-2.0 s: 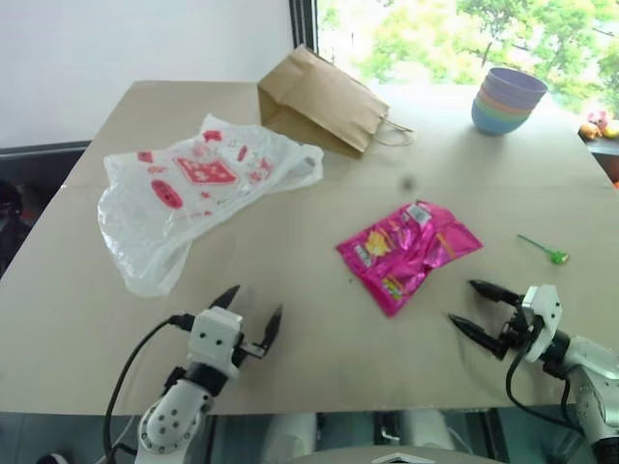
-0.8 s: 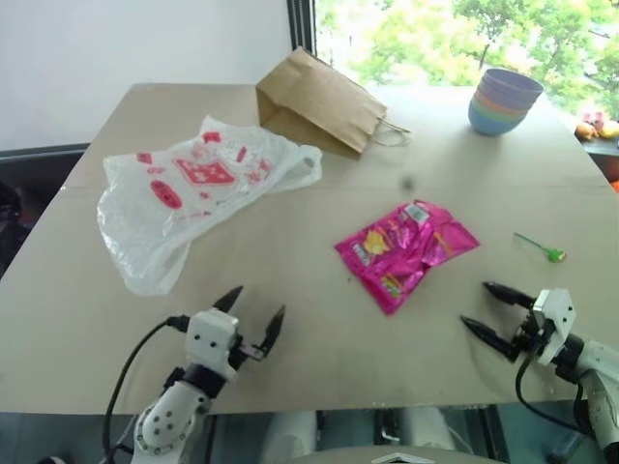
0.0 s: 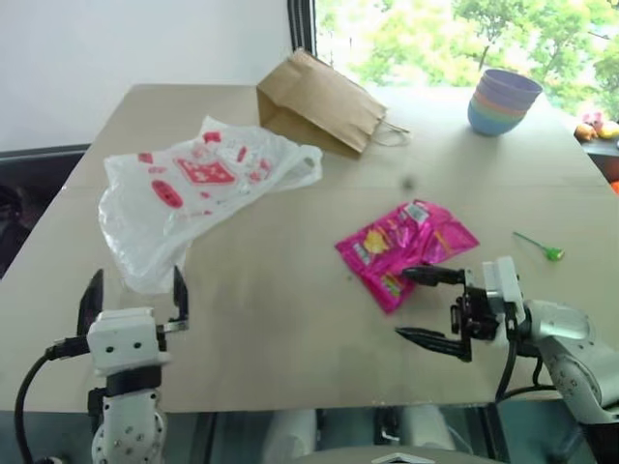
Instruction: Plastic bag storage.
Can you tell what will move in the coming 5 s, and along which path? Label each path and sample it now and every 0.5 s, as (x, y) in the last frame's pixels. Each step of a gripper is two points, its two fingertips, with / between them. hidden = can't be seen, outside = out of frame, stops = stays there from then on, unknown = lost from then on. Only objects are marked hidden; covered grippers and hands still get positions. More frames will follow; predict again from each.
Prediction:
white plastic bag with red print: (192, 191) (192, 191) (184, 190) (184, 190) (184, 189) (188, 184) (211, 184) (228, 225) (247, 194) (277, 147) (294, 134)
pink snack packet: (406, 252) (402, 251) (396, 249) (395, 249) (394, 249) (387, 253) (322, 275) (305, 283) (323, 226) (363, 150) (368, 145)
green lollipop: (545, 249) (541, 247) (533, 244) (533, 244) (533, 244) (533, 244) (526, 238) (526, 238) (528, 237) (531, 237) hidden
left gripper: (102, 269)/(176, 266) (114, 264)/(165, 263) (132, 264)/(138, 262) (134, 264)/(141, 262) (143, 260)/(149, 258) (142, 240)/(147, 238) (222, 218)/(226, 218) (291, 285)/(295, 288) (305, 293)/(308, 295) (312, 291)/(315, 294) (319, 260)/(323, 263)
right gripper: (395, 330)/(401, 272) (385, 322)/(391, 266) (403, 240)/(424, 202) (437, 227)/(441, 226) (403, 231)/(407, 233) (403, 235)/(406, 235) (324, 246)/(326, 245) (293, 252)/(295, 249) (320, 193)/(322, 189) (368, 117)/(371, 113) (377, 117)/(381, 113)

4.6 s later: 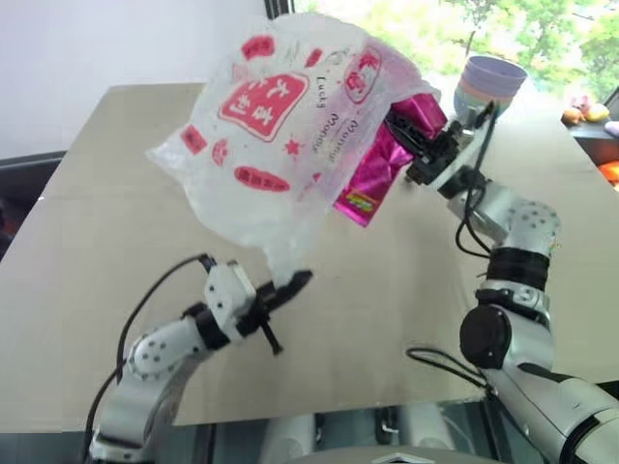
white plastic bag with red print: (283, 130) (296, 135) (309, 139) (315, 151) (305, 169) (295, 179) stops
pink snack packet: (375, 150) (366, 144) (356, 137) (337, 146) (306, 160) (331, 185) (327, 198) stops
green lollipop: hidden hidden hidden (529, 235) (532, 238) (532, 238) hidden (537, 241) (503, 224) (449, 196) (375, 192)
left gripper: (309, 271)/(312, 274) (322, 258)/(325, 261) (335, 245)/(338, 248) (339, 229)/(343, 232) (295, 202)/(300, 204) (225, 170)/(230, 171) (207, 155)/(212, 156) (218, 159)/(223, 160) (222, 164)/(227, 165) (225, 167)/(230, 168) (229, 169)/(234, 171)
right gripper: (382, 117)/(386, 113) (376, 117)/(380, 113) (369, 117)/(374, 114) (352, 140)/(357, 136) (309, 188)/(312, 184) (361, 187)/(379, 183) (421, 223)/(441, 201) (499, 240)/(529, 220) (490, 234)/(516, 217) (444, 210)/(458, 196) (376, 205)/(382, 192)

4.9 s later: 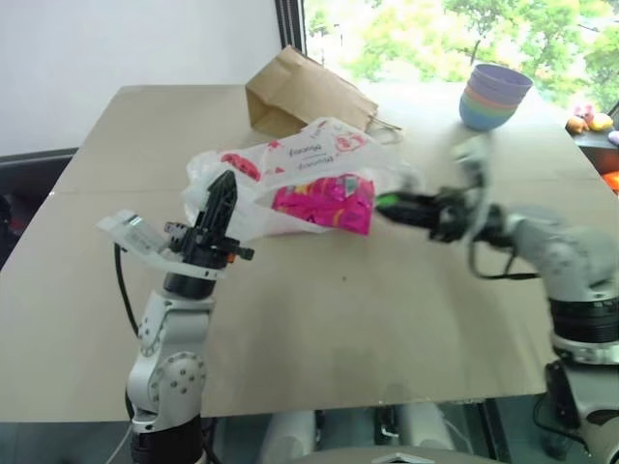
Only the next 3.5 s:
white plastic bag with red print: (297, 179) (296, 178) (295, 178) (295, 178) (303, 144) (337, 77) (359, 193) (358, 206)
pink snack packet: (325, 202) (325, 202) (325, 202) (325, 202) (332, 170) (372, 91) (382, 176) hidden
left gripper: (228, 170)/(233, 171) (234, 167)/(238, 168) (239, 163)/(244, 165) (244, 165)/(249, 167) (209, 93)/(215, 95) outside (247, 235)/(258, 241) (233, 276)/(277, 290)
right gripper: (375, 208)/(379, 196) (377, 192)/(393, 173) (378, 176)/(407, 150) (390, 195)/(406, 182) (429, 108)/(435, 102) outside (462, 235)/(469, 229) (455, 286)/(479, 267)

